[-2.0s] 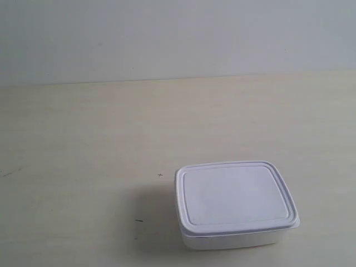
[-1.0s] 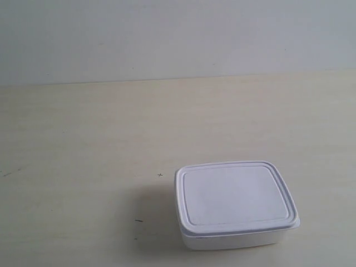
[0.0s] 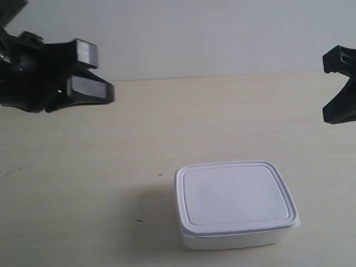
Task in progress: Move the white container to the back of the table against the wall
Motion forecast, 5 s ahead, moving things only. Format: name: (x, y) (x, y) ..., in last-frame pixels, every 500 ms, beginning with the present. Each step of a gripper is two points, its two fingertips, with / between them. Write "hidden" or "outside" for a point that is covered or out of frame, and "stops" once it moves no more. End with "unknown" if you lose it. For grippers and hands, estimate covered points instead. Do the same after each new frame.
white lidded container: (236, 205) (236, 205) (236, 205) (236, 205) (236, 205) (236, 205) (229, 196) (221, 178) (215, 158) (210, 144) (205, 129)
left gripper: (96, 56)/(112, 93) (197, 149)/(190, 172) (226, 190)/(209, 212) (241, 227)/(215, 246) (247, 245)/(217, 262) (250, 244)/(219, 261) (241, 226)/(210, 240) (231, 204)/(202, 217) (223, 180)/(198, 190) (216, 164)/(197, 172) (215, 148)/(199, 155)
right gripper: (325, 63)/(325, 116) (290, 139)/(295, 184) (282, 191)/(295, 232) (278, 213)/(295, 251) (269, 212)/(287, 247) (265, 215)/(285, 249) (262, 211)/(282, 242) (252, 187)/(271, 215) (238, 161)/(257, 187) (228, 144)/(246, 167) (217, 129)/(234, 152)

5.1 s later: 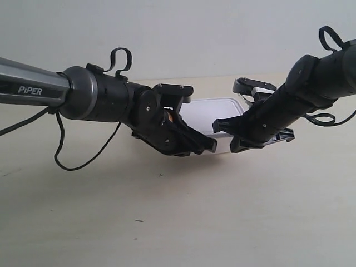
white lidded container: (204, 126) (200, 116) (198, 109) (195, 99) (192, 92) (190, 90) (185, 85) (183, 82) stops
left gripper: (215, 145)/(199, 151) (208, 128)/(193, 134) (210, 123)/(196, 128) (203, 113)/(191, 120) (199, 109)/(188, 117) (197, 104)/(185, 116) (191, 97)/(179, 111) (184, 95)/(171, 108) (178, 92)/(165, 106) (173, 92)/(158, 106) (167, 91)/(150, 107)
right gripper: (215, 126)/(232, 149) (208, 117)/(225, 139) (206, 114)/(223, 133) (199, 98)/(215, 115) (196, 87)/(211, 103) (193, 87)/(208, 101) (186, 81)/(199, 97) (182, 81)/(195, 97) (173, 79)/(186, 95) (179, 64)/(193, 82) (185, 49)/(201, 69)

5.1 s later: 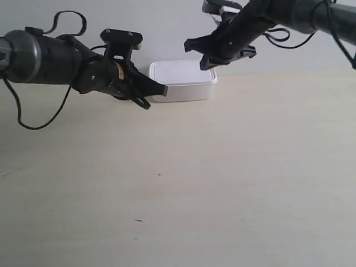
left gripper: (166, 91)/(149, 107) (156, 63)/(134, 85) (91, 45)/(58, 60) outside outside outside outside outside outside outside outside
right gripper: (186, 46)/(202, 67) (215, 21)/(233, 49) (285, 59)/(293, 78) (340, 116)/(352, 137) outside outside outside outside outside outside outside

